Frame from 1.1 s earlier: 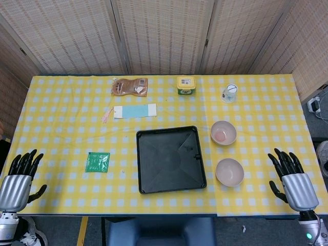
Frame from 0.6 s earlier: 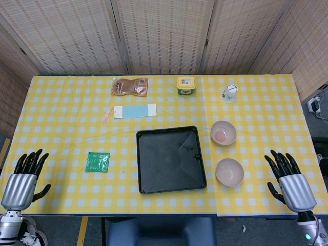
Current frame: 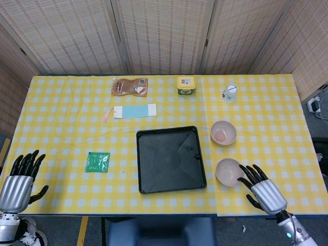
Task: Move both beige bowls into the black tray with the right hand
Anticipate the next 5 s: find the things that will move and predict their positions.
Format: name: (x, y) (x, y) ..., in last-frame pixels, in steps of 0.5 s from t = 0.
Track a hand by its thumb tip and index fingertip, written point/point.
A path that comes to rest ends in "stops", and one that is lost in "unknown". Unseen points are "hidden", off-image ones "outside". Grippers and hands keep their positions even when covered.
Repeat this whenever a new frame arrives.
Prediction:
beige bowl: (230, 172) (230, 172) (229, 171) (224, 165) (199, 158) (179, 155) (175, 155) stops
left robot hand: (48, 186)/(44, 155) (45, 185)/(41, 153) (43, 184)/(38, 152) (43, 184)/(38, 153) (40, 184)/(34, 152) (36, 183)/(29, 151) (38, 184)/(31, 151) (44, 184)/(39, 153) (43, 183)/(37, 151) (41, 182)/(35, 150) (38, 181)/(31, 150)
right robot hand: (247, 195)/(238, 179) (241, 189)/(235, 180) (237, 186)/(235, 182) (232, 180)/(231, 177) (208, 170)/(207, 168) (189, 163)/(180, 156) (204, 158)/(193, 145) (235, 153)/(228, 135) (233, 148)/(228, 138) (228, 146)/(227, 143) (224, 148)/(223, 145)

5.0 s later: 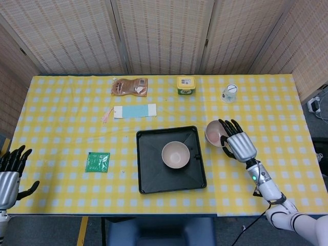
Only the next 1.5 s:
beige bowl with pink centre: (218, 133) (190, 142) (178, 148) (177, 151)
right robot hand: (224, 148)/(223, 145) (201, 156)/(198, 153) (190, 160)/(187, 158) (188, 162)/(185, 161)

